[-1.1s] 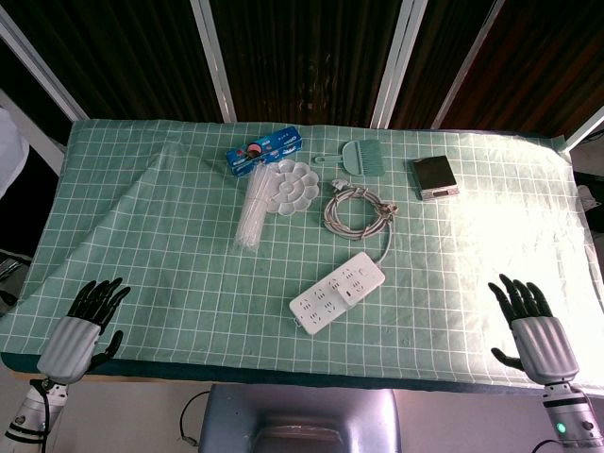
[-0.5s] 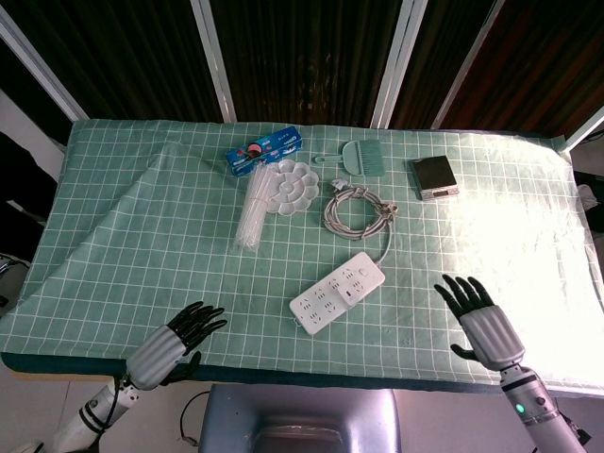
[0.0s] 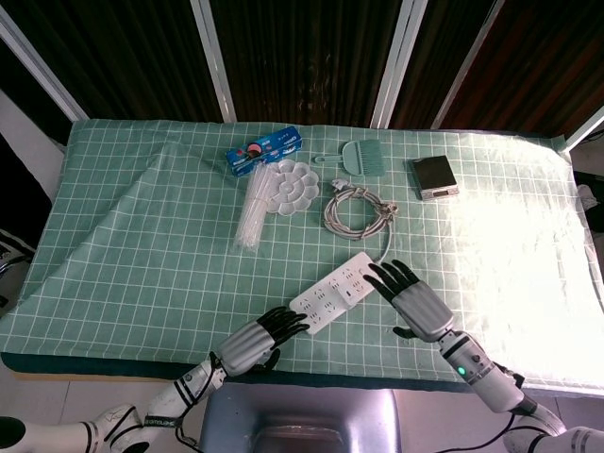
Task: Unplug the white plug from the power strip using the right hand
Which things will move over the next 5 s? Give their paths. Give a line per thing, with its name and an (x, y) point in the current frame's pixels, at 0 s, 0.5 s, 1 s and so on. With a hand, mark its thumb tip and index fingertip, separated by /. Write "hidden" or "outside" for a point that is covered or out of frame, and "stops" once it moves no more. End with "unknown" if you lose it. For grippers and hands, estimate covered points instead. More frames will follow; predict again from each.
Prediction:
white plug adapter: (348, 292) (348, 292) (350, 292) (350, 293) (350, 293) (350, 294) (349, 294) (349, 296) (350, 296) (359, 299) hidden
left robot hand: (277, 350)/(309, 327) (297, 348)/(327, 326) (304, 349)/(334, 328) (304, 352)/(334, 331) (303, 353)/(334, 332) (303, 353)/(333, 332) (302, 354)/(332, 333) (303, 355)/(334, 334) (305, 356)/(335, 335) (306, 355)/(336, 334) (294, 341)/(325, 317)
right robot hand: (394, 329)/(364, 277) (385, 326)/(352, 275) (373, 323)/(339, 276) (360, 317)/(333, 281) (356, 313)/(334, 286) (355, 310)/(335, 286) (354, 310)/(334, 287) (354, 311)/(335, 288) (354, 310)/(337, 286) (364, 313)/(345, 289) (418, 316)/(402, 298)

